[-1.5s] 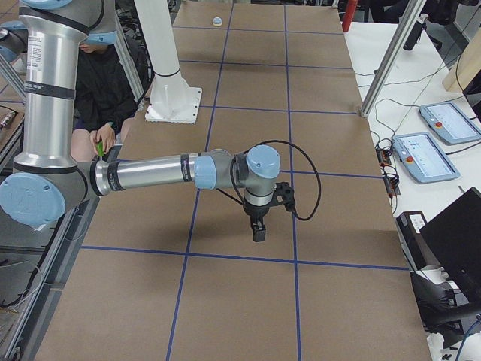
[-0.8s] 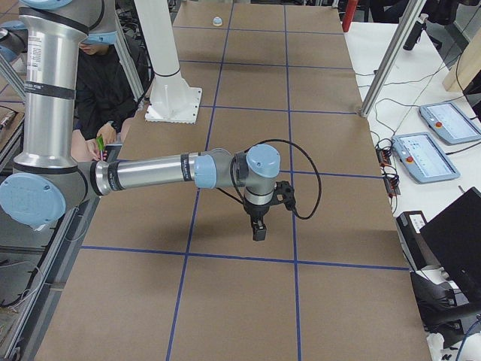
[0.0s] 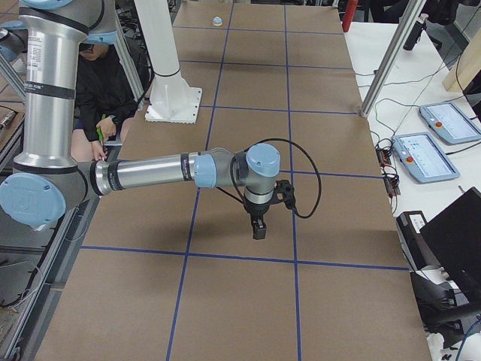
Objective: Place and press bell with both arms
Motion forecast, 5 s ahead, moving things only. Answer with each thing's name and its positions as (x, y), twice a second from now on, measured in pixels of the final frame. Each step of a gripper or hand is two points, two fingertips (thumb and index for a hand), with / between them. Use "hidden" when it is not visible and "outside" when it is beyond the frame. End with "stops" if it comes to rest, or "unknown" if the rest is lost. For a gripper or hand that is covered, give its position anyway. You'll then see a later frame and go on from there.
robot's left gripper: outside outside (247, 4)/(244, 10) (234, 11)/(230, 17) (225, 16)/(222, 22) (221, 19)/(217, 24) (219, 21)/(214, 26) stops

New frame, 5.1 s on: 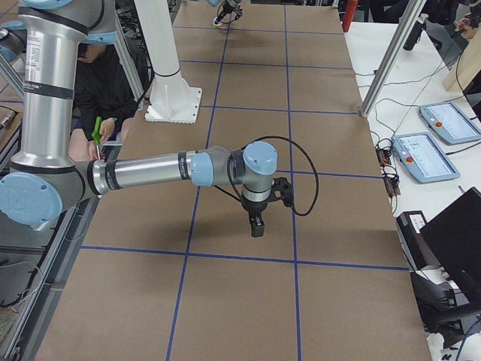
small blue and white bell: (217, 22) (217, 22) (217, 22) (228, 21) (239, 21) (251, 20) (260, 41) (268, 63) (276, 84) (275, 93) (274, 102)
robot's left gripper: (216, 23)/(212, 27) (216, 23)/(212, 27) (216, 24)/(212, 27) (215, 21)/(212, 24) (224, 20)/(220, 23) (245, 22)/(242, 25) (265, 26)/(263, 31) (271, 48)/(271, 54) (273, 80)/(274, 87) (273, 95)/(274, 102) (272, 101)/(273, 108)

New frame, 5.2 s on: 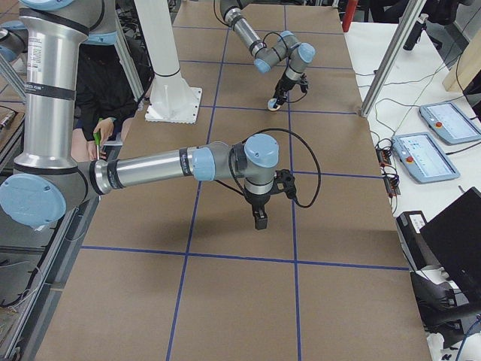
robot's left gripper: (271, 103)/(272, 110) (272, 102)/(273, 112) (282, 89)/(285, 98) (289, 63)/(291, 71) (288, 37)/(287, 44) (281, 16)/(277, 22) (265, 4)/(262, 11) (258, 0)/(254, 6) stops
robot's right gripper: (252, 202)/(259, 226) (253, 201)/(260, 224) (268, 178)/(273, 201) (282, 146)/(286, 167) (283, 114)/(287, 132) (279, 93)/(281, 108) (280, 83)/(281, 97) (279, 81)/(280, 92) (277, 97)/(277, 100) (277, 100)/(277, 100) (276, 102)/(276, 102)

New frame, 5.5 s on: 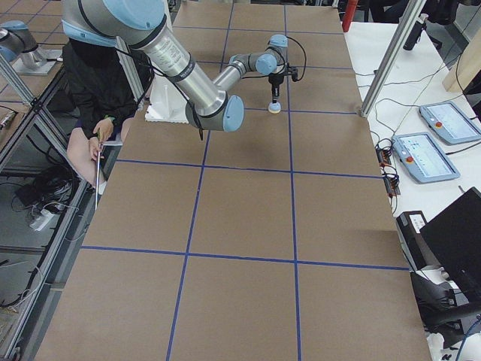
robot's left gripper: outside/(253, 3) outside/(253, 3) outside/(253, 3) outside/(253, 3) outside/(253, 3) outside outside stops
robot's right gripper: (274, 103)/(274, 103) (274, 103)/(274, 103) (276, 97)/(276, 97) (289, 93)/(290, 96) (304, 99)/(307, 112) (317, 127)/(325, 144) (309, 177)/(319, 199) (285, 210)/(292, 236) (271, 211)/(275, 238) (268, 211)/(271, 237) (267, 210)/(270, 236)

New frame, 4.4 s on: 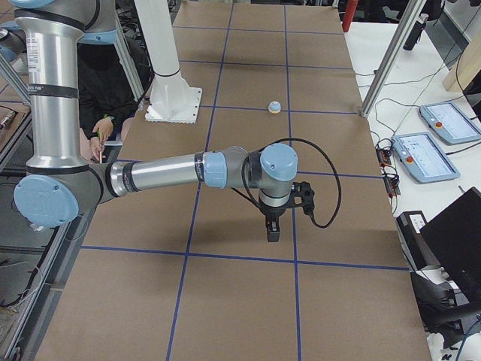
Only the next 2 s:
hand on the left: (101, 153)/(99, 160) (101, 153)/(100, 160) (101, 153)/(100, 160) (99, 148)/(96, 156) (95, 143)/(92, 151)

